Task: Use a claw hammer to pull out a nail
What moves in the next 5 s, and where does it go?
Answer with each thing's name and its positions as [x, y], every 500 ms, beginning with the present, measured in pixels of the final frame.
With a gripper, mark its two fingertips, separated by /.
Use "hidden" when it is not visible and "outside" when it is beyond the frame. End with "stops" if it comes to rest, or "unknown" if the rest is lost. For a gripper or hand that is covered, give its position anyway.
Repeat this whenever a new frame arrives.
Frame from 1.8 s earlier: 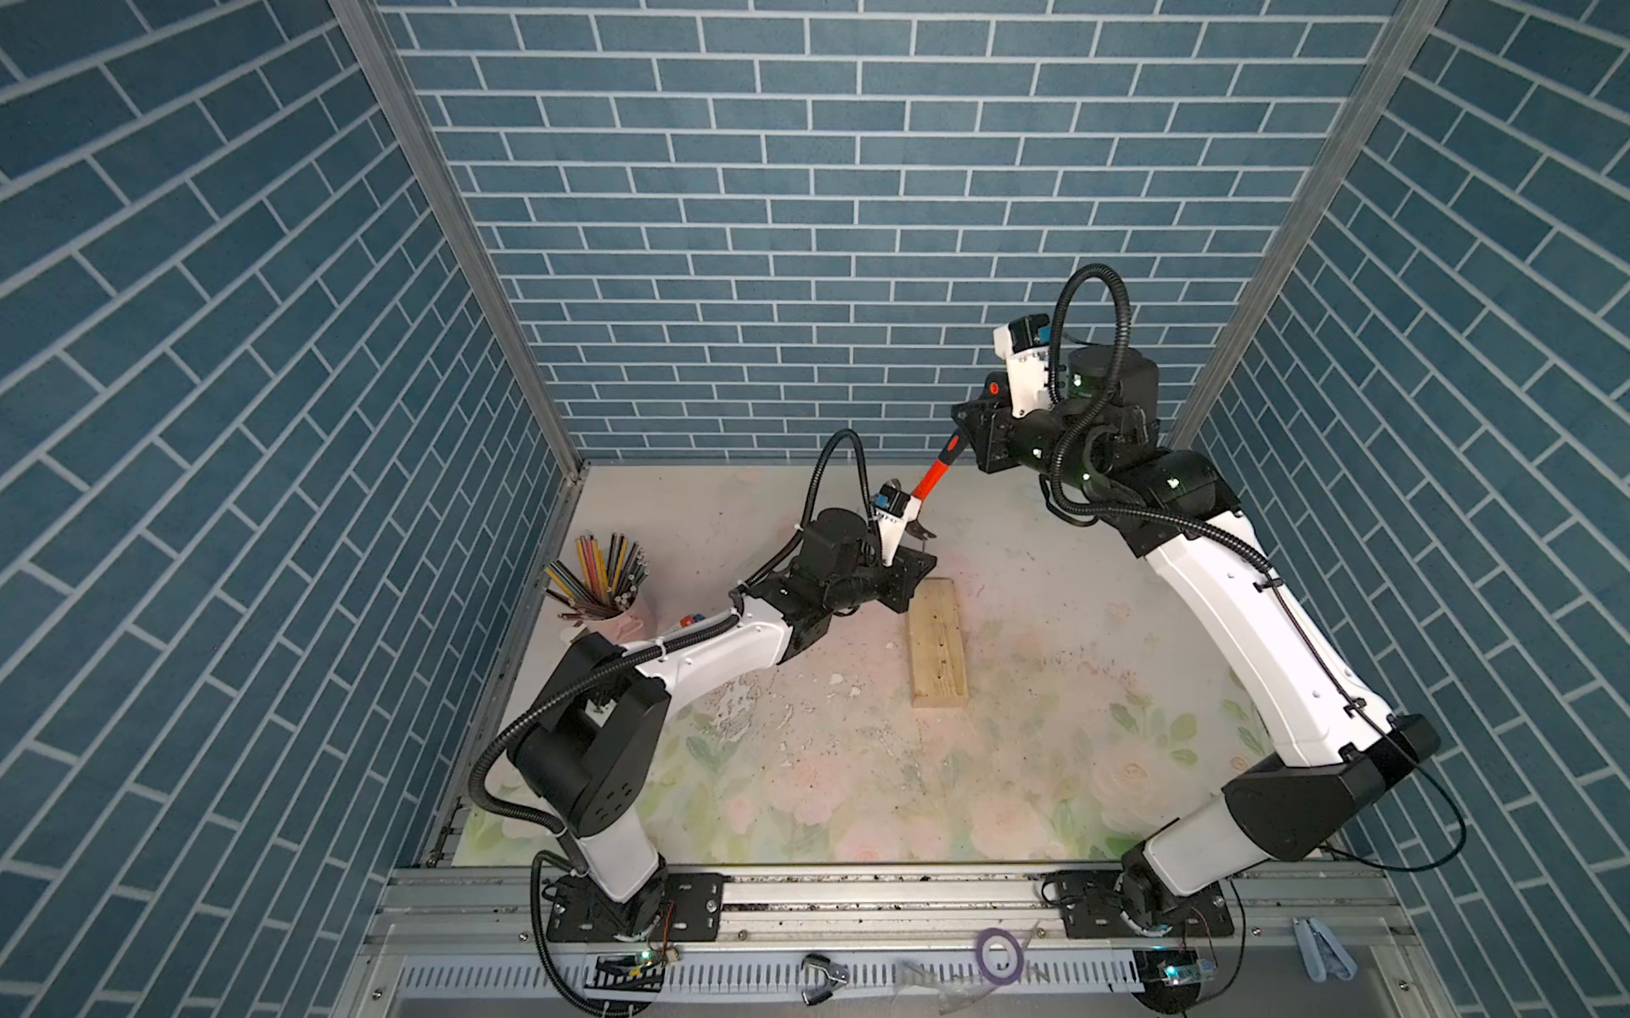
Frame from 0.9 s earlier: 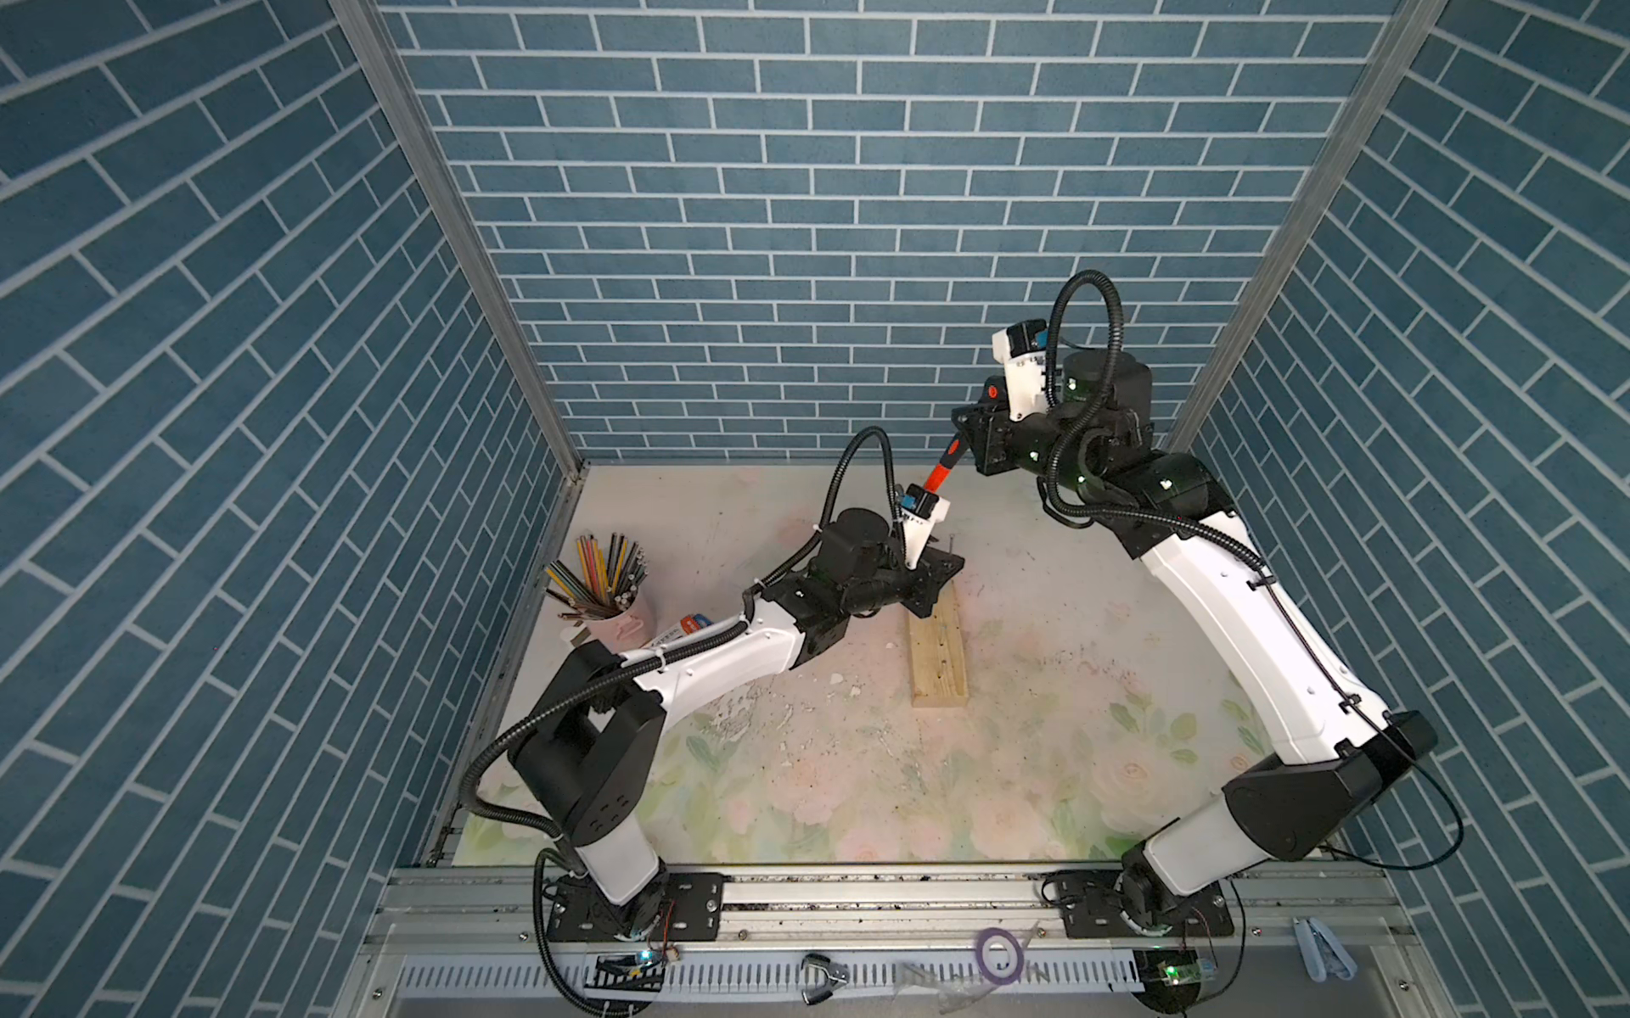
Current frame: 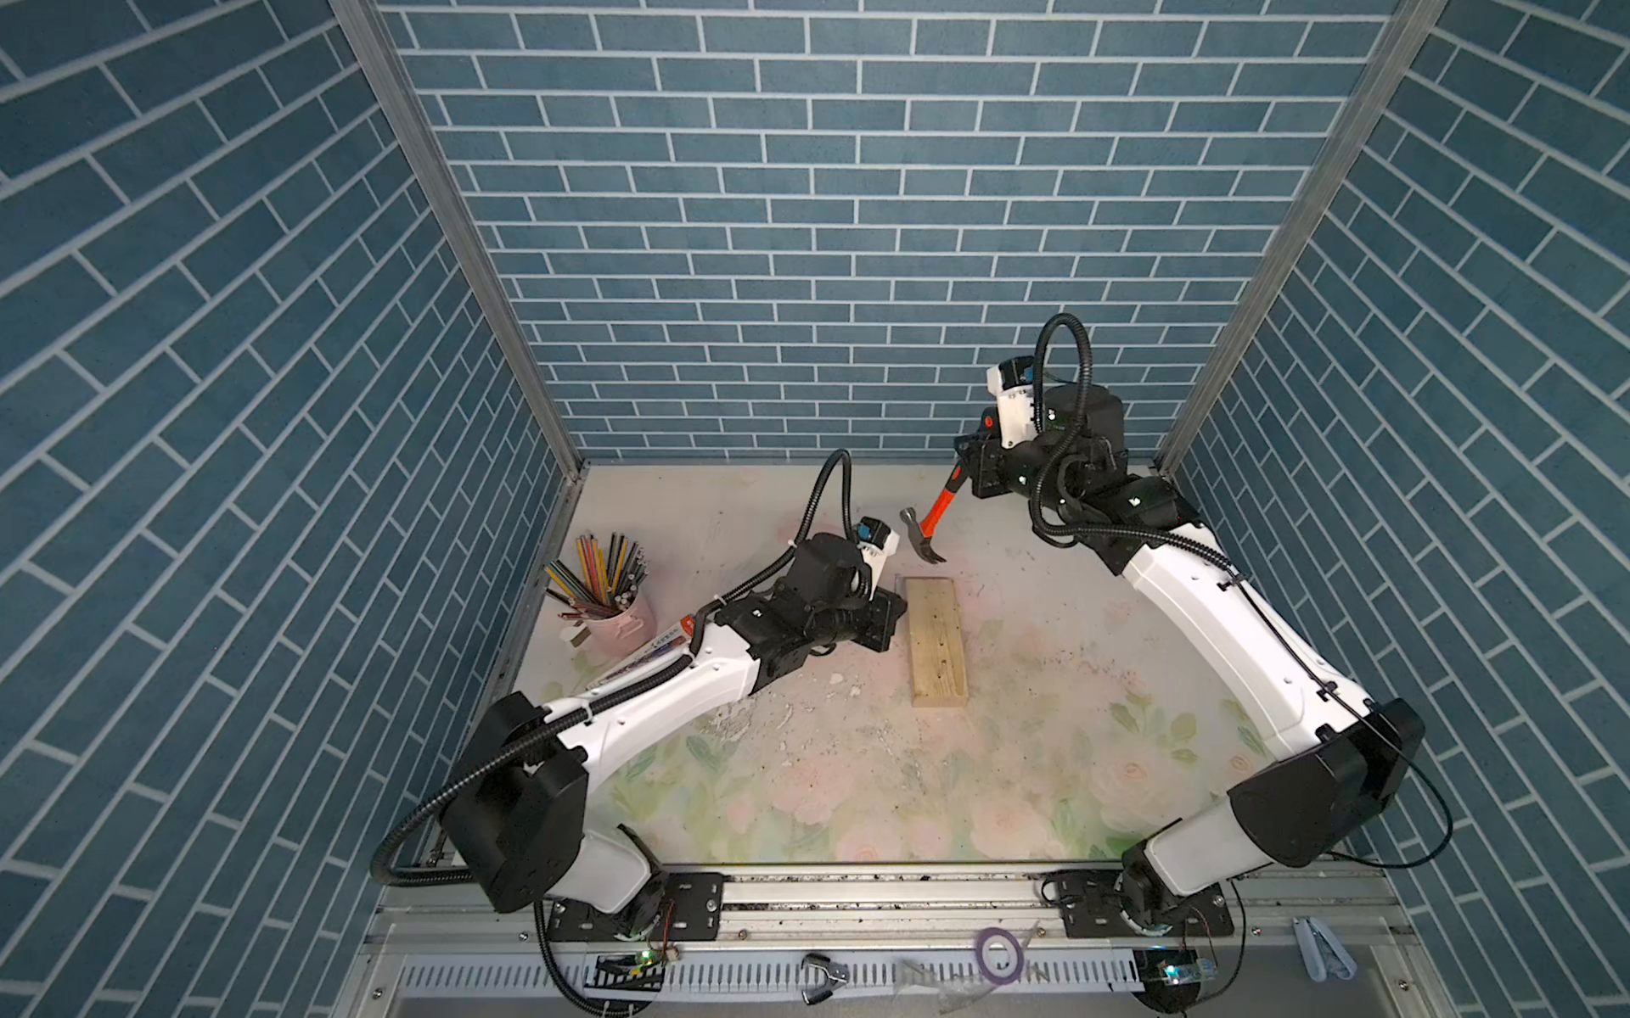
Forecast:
metal nail: [899, 585] hidden hidden hidden hidden hidden hidden hidden [762, 720] stops
robot's left gripper: [904, 606]/[906, 606] [818, 710]/[820, 710] [799, 721]/[801, 721] [780, 724]/[781, 724] [778, 724]/[780, 724] [768, 728]/[770, 727] [763, 734]/[766, 734] [759, 734]/[768, 734] [765, 728]/[781, 728] [767, 717]/[786, 716] [762, 710]/[778, 708]

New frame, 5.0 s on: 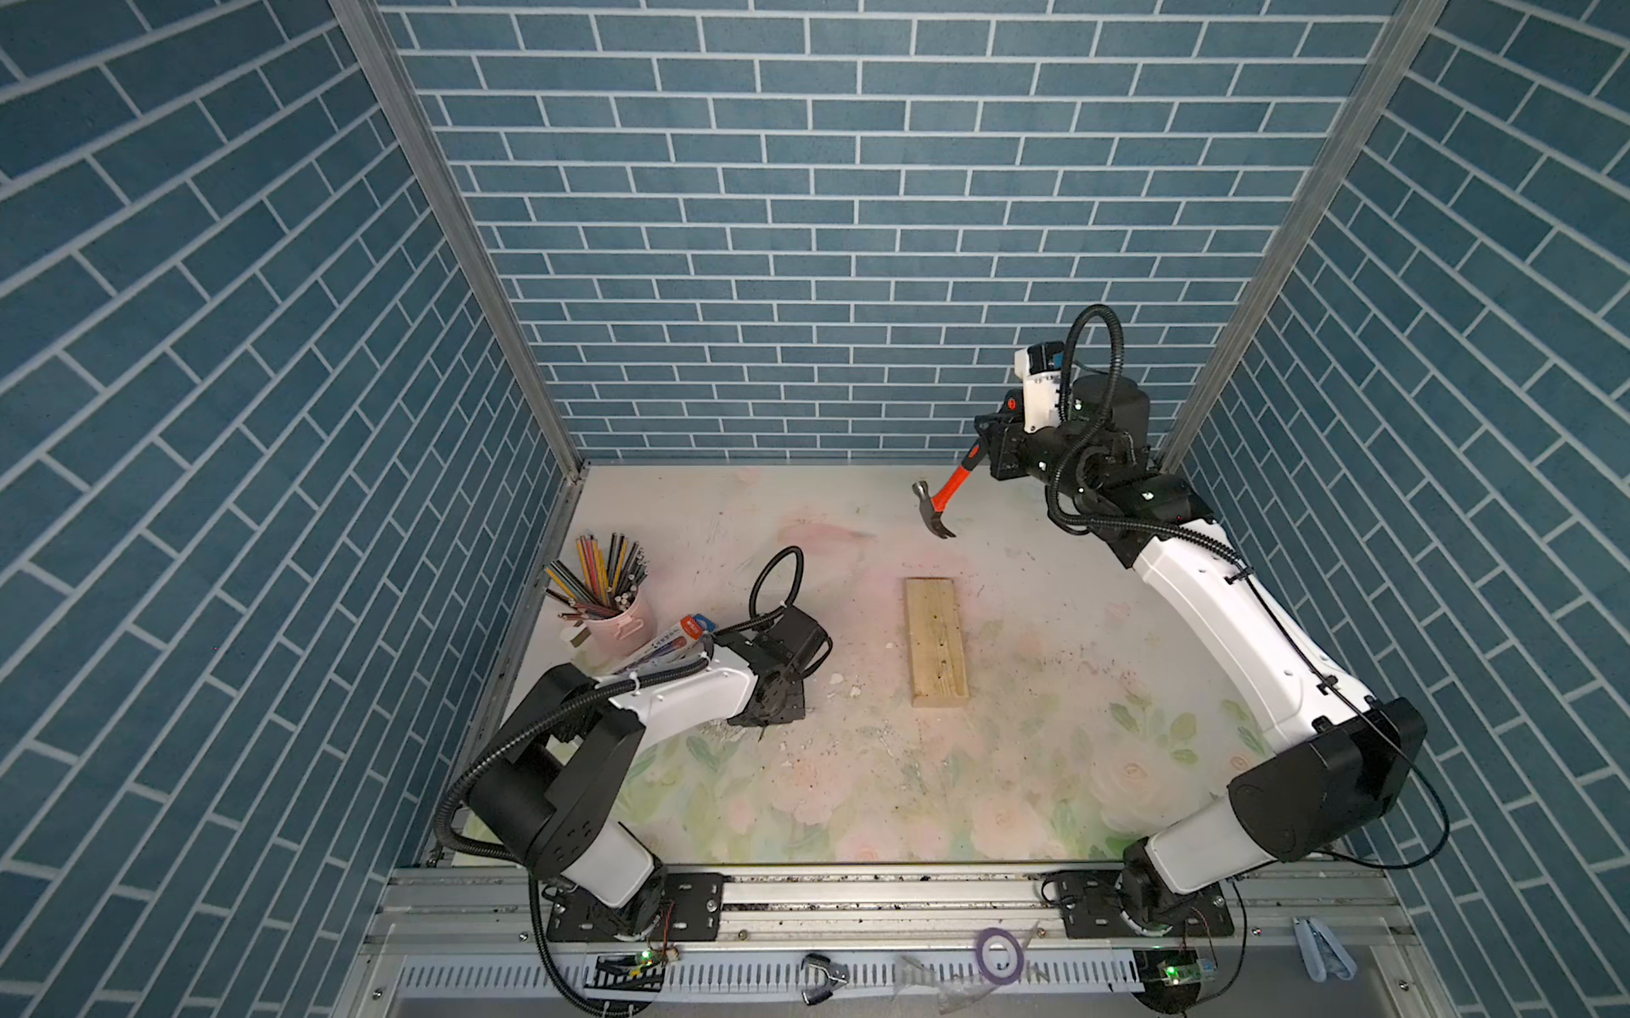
orange-handled claw hammer: [958, 478] [958, 478] [958, 479] [959, 484] [962, 490] [977, 511] [971, 523] [965, 535] [959, 546] [955, 554] [953, 566]
robot's left gripper: [762, 710]/[778, 708] [753, 707]/[767, 705] [750, 709]/[774, 707] [800, 665]/[842, 662] [861, 645]/[900, 641] [895, 666]/[930, 664] [910, 670]/[933, 668] stops
robot's right gripper: [978, 420]/[989, 419] [977, 420]/[989, 419] [977, 420]/[988, 419] [977, 431]/[989, 429] [981, 430]/[992, 429] [1004, 459]/[1016, 458] [987, 477]/[999, 476] [985, 487]/[997, 486] [973, 502]/[985, 501] [966, 514]/[978, 514] [966, 529]/[979, 528]

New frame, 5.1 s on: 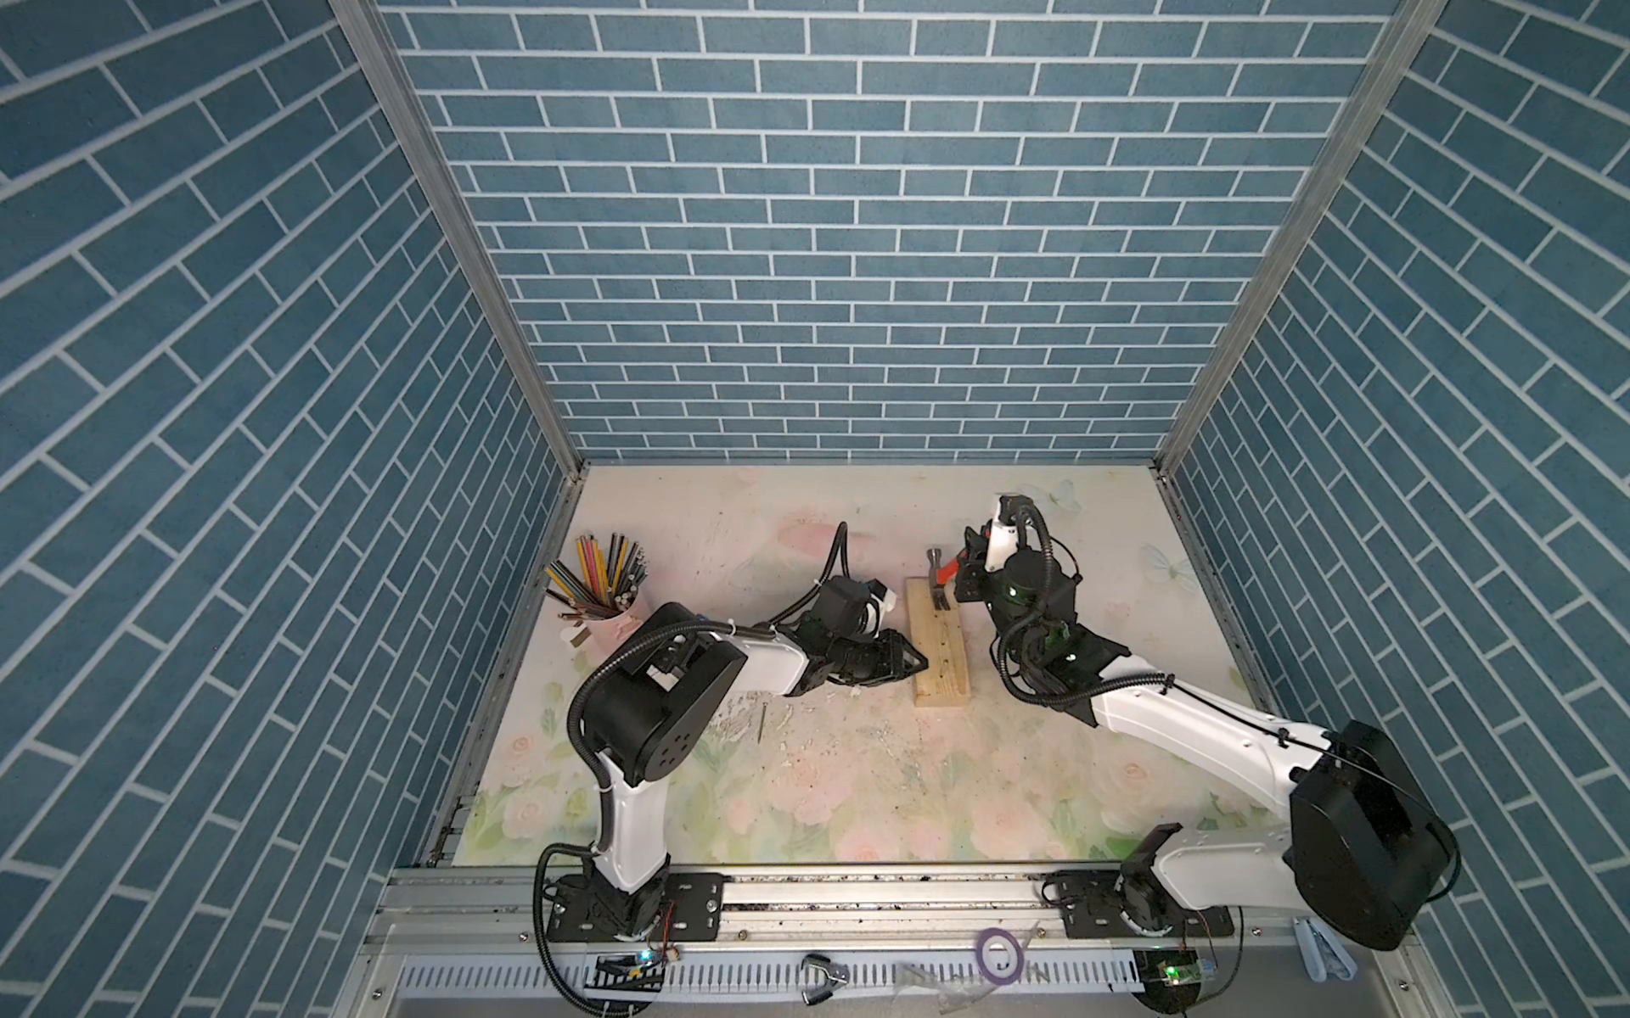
orange-handled claw hammer: [953, 568] [953, 580] [953, 586] [954, 593] [955, 594] [957, 591] [960, 584] [964, 568] [962, 539] [957, 509] [948, 492]
metal nail: [942, 639] [942, 639] [942, 639] [942, 639] [944, 639] [950, 640] [954, 641] [955, 637] [952, 612] [947, 584] [935, 570]
robot's left gripper: [912, 669]/[926, 665] [912, 669]/[926, 665] [912, 669]/[926, 665] [912, 669]/[926, 665] [913, 670]/[926, 666] [913, 670]/[927, 666] [914, 670]/[928, 666] [916, 666]/[930, 662] [914, 657]/[927, 653] [901, 648]/[920, 644] [904, 563]/[946, 577]
robot's right gripper: [967, 532]/[980, 531] [969, 546]/[982, 546] [971, 549]/[984, 549] [972, 553]/[986, 553] [968, 551]/[981, 551] [962, 537]/[975, 537] [963, 527]/[976, 527] [966, 512]/[978, 512] [964, 487]/[976, 487] [965, 441]/[977, 440] [950, 440]/[962, 438]

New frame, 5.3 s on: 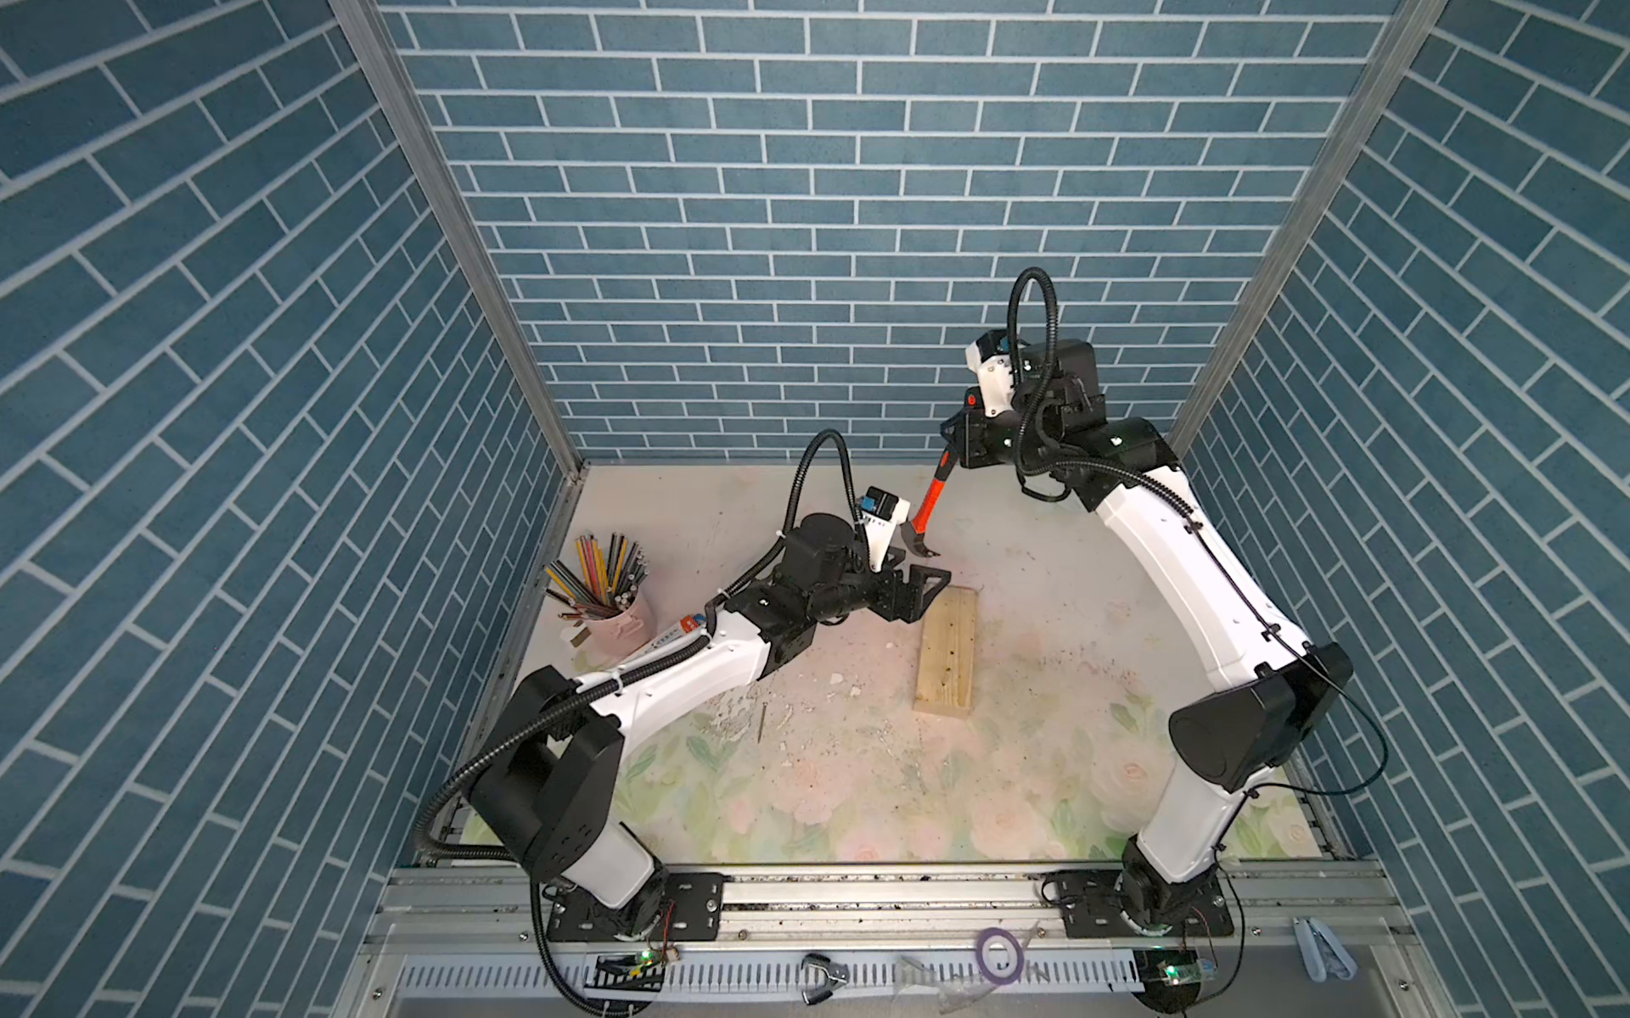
metal nail: [925, 565] [917, 551] [912, 547] [912, 547] [922, 542] [954, 532] [904, 560] [849, 596] [820, 636] hidden hidden
robot's left gripper: [908, 555]/[949, 577] [901, 557]/[938, 577] [915, 555]/[938, 568] [922, 557]/[924, 558] [942, 546]/[944, 547] [967, 546]/[968, 547] [921, 564]/[923, 565] [851, 623]/[853, 623] [809, 672]/[811, 673] [799, 710]/[801, 710] [784, 732]/[787, 732]

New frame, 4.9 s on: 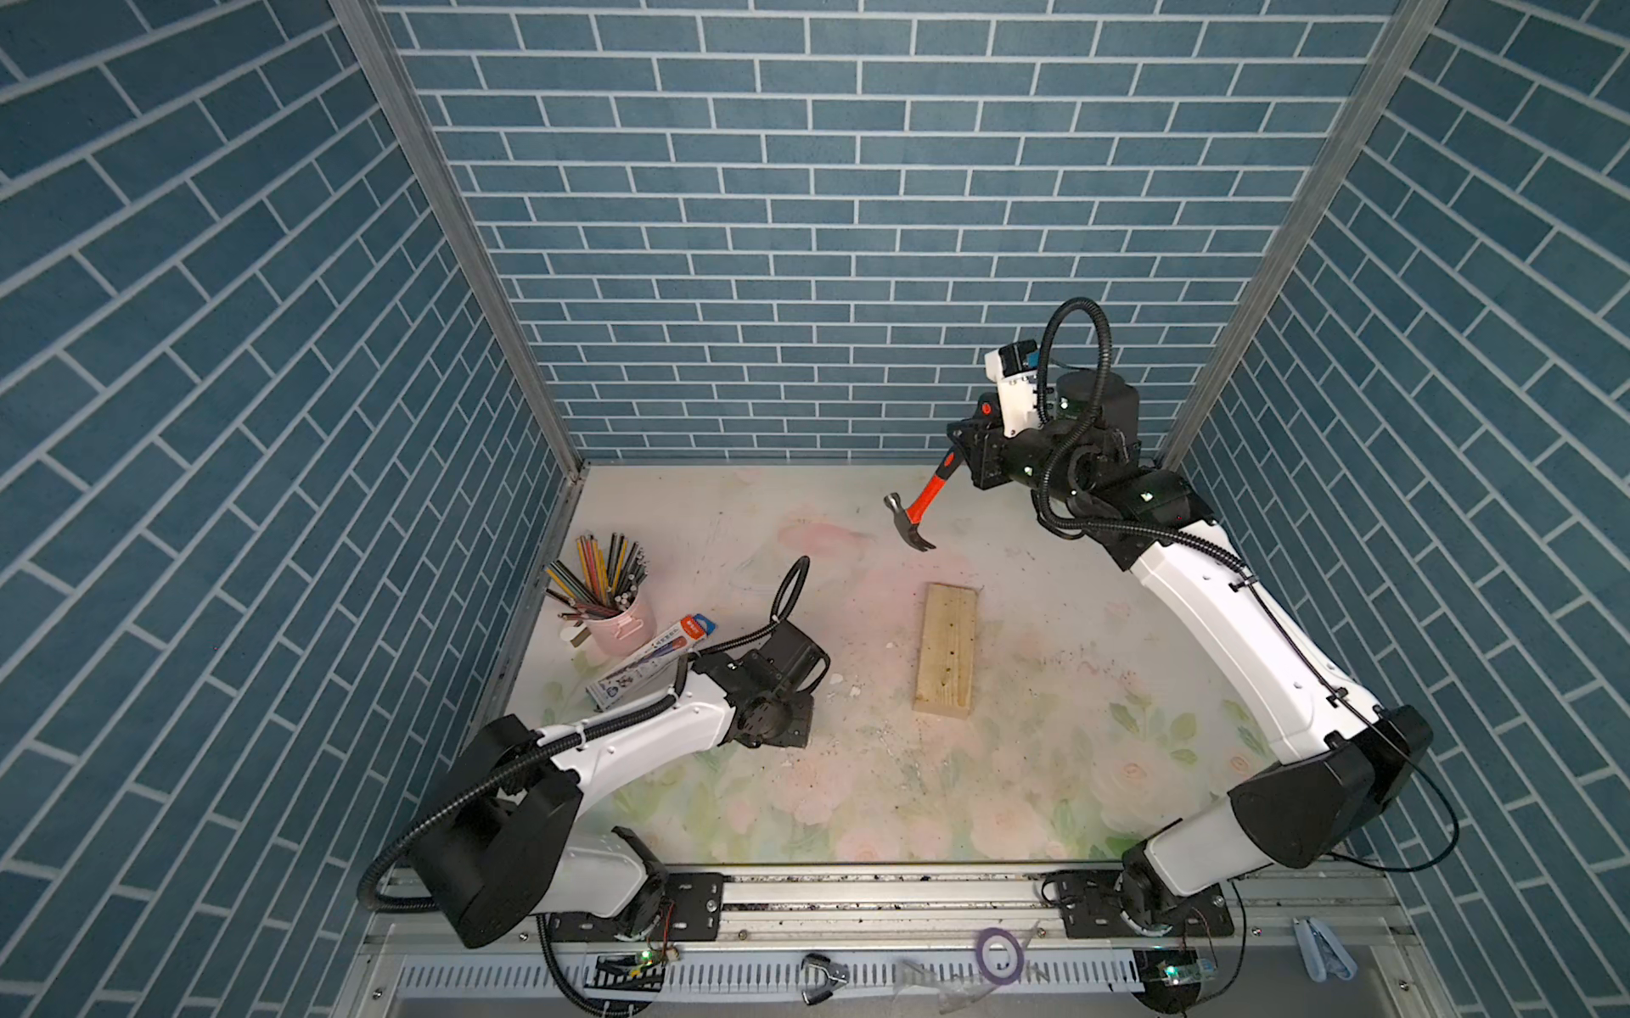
orange-handled claw hammer: [932, 486] [935, 494] [935, 494] [935, 494] [935, 494] [938, 495] [945, 498] [963, 520] [983, 549] [1003, 578] [993, 575]
robot's left gripper: [787, 726]/[790, 727] [781, 738]/[783, 738] [784, 734]/[786, 734] [783, 733]/[788, 734] [783, 731]/[793, 732] [781, 690]/[824, 693] [829, 641]/[879, 649] [867, 650]/[910, 661] [893, 667]/[933, 678] stops
robot's right gripper: [948, 429]/[959, 426] [947, 437]/[958, 434] [947, 437]/[958, 434] [948, 436]/[959, 434] [949, 436]/[960, 433] [951, 435]/[962, 433] [955, 438]/[967, 435] [994, 460]/[1006, 458] [1022, 517]/[1035, 517] [1010, 521]/[1023, 522] [1006, 515]/[1019, 516]

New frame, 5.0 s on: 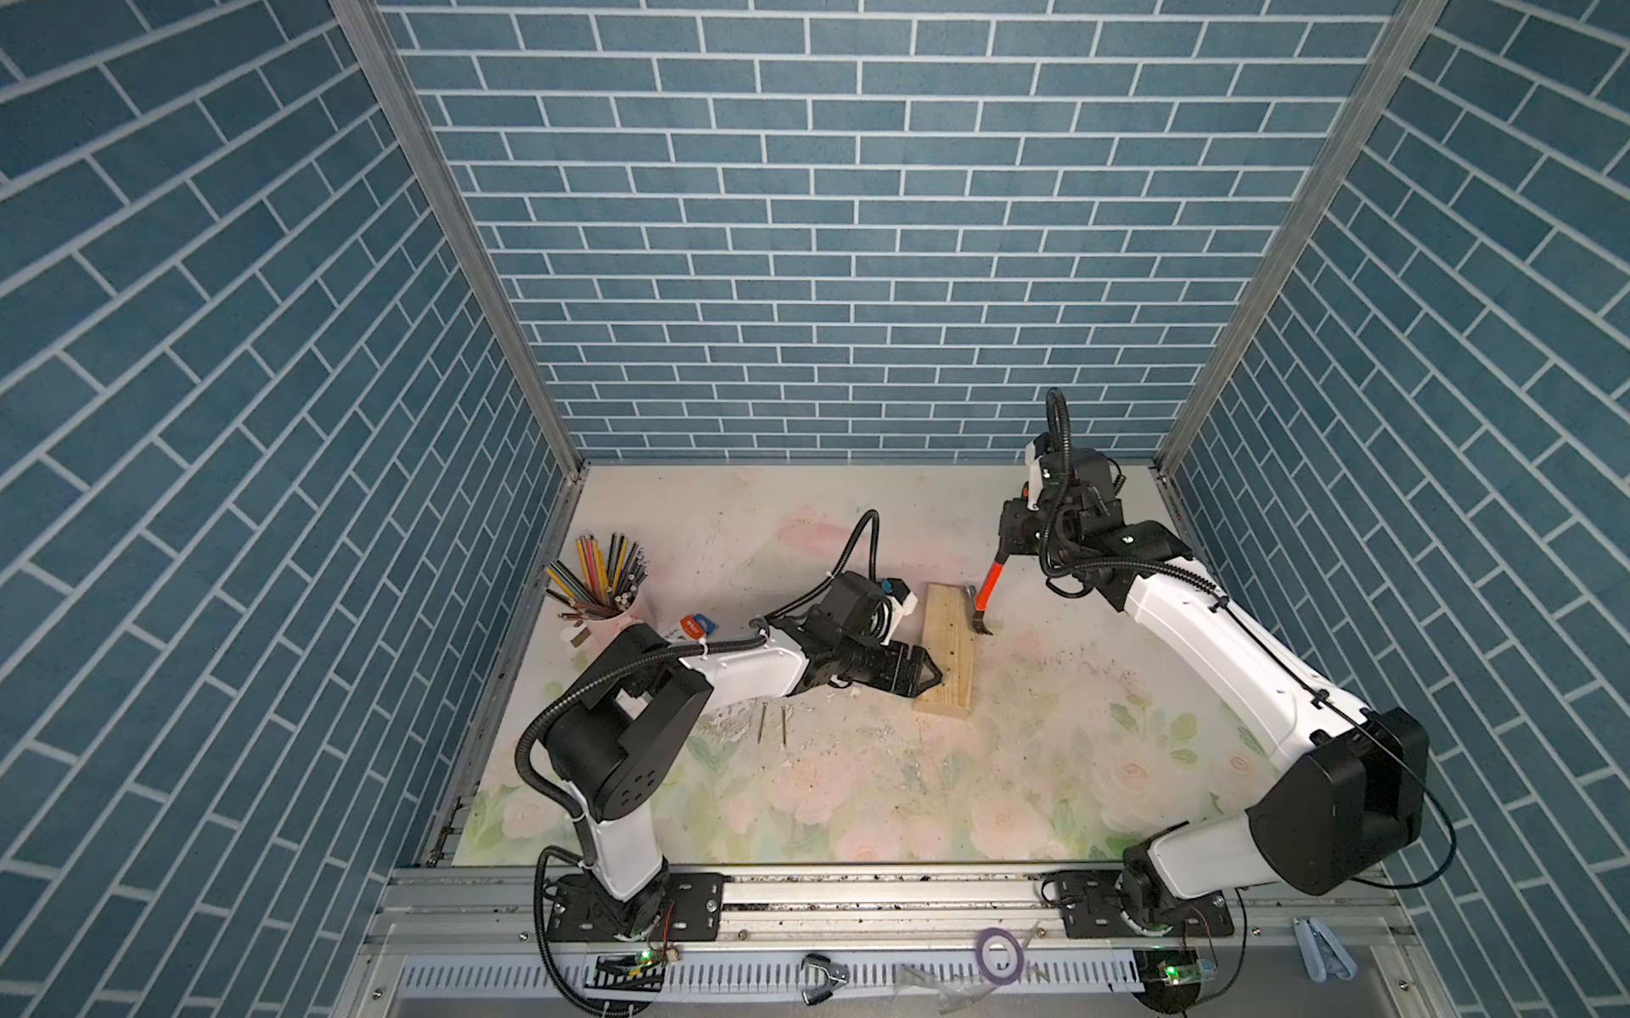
orange-handled claw hammer: [993, 575] [1009, 573] [1000, 573] [988, 574] [976, 575] [972, 592] [969, 610] [966, 627] stops
robot's left gripper: [902, 669]/[941, 679] [902, 669]/[941, 678] [901, 669]/[939, 678] [895, 677]/[933, 683] [919, 690]/[944, 692] stops
robot's right gripper: [1006, 515]/[1019, 516] [1017, 517]/[1030, 518] [1003, 516]/[1015, 517] [1005, 517]/[1017, 518] [995, 526]/[1006, 526] [994, 557]/[1005, 556] [989, 571]/[1001, 570] [985, 596]/[997, 593] [989, 603]/[1002, 599] [987, 598]/[1000, 595] [978, 585]/[991, 582]

